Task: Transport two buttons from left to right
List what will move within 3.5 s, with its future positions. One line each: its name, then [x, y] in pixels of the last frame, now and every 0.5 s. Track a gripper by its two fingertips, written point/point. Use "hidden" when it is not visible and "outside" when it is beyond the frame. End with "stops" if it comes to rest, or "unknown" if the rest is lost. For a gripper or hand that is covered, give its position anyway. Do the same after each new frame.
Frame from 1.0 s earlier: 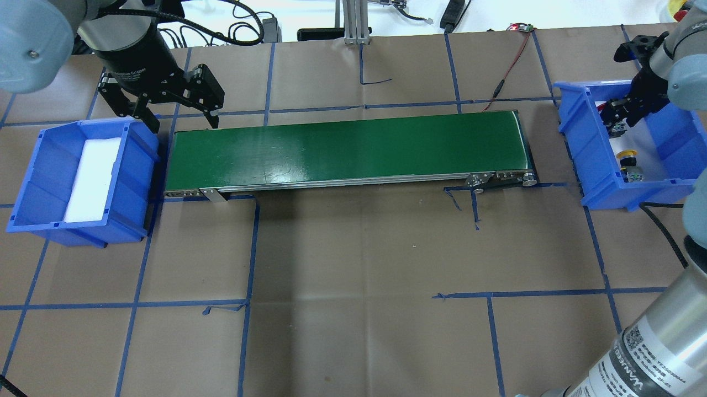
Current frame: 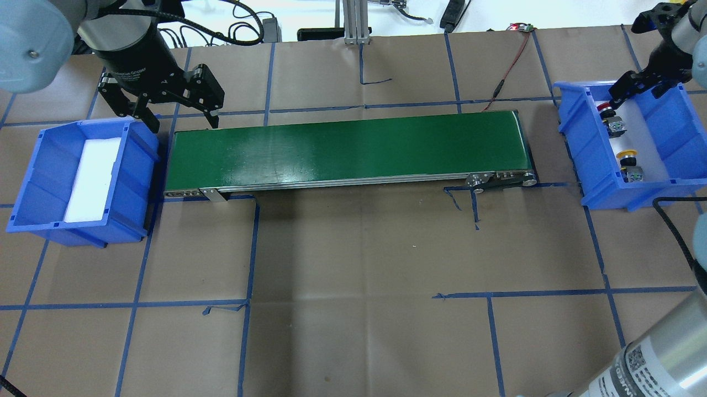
robot's right gripper: [631, 89]/[677, 78] [578, 85]/[637, 86] [483, 121]/[546, 124] [473, 132]/[536, 135] stops

